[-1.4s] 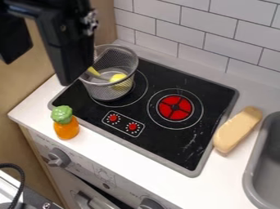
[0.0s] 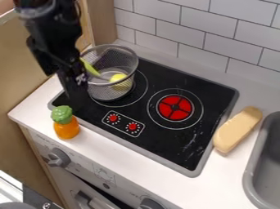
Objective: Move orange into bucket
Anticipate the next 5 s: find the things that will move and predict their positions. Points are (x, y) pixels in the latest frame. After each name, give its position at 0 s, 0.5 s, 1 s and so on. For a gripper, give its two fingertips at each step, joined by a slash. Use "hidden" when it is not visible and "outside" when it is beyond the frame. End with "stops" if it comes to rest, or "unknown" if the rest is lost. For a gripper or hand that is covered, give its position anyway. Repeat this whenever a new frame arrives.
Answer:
orange toy with green top: (65, 123) (65, 123) (65, 123) (65, 123) (65, 123) (65, 123) (66, 123) (66, 123) (66, 123) (62, 115) (77, 86)
black robot gripper: (75, 109)/(49, 75) (76, 110)/(56, 84) (70, 112)/(61, 91) (64, 114)/(60, 93) (67, 116)/(52, 93) (66, 130)/(60, 105) (67, 136)/(64, 110) (67, 134)/(64, 111) (65, 130)/(67, 115) (63, 118)/(56, 106) (83, 84)/(69, 73)

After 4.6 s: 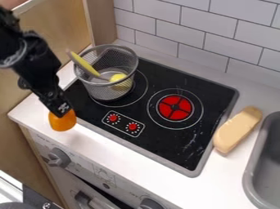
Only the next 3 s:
orange toy with green top: (61, 114) (82, 81) (108, 57) (107, 60) (105, 68) (108, 68) (108, 68)
black robot gripper: (63, 116)/(54, 104) (88, 79)/(75, 69) (115, 57)/(102, 47) (116, 62)/(102, 49) (119, 65)/(96, 47) (124, 58)/(95, 42) (127, 57)/(95, 42)

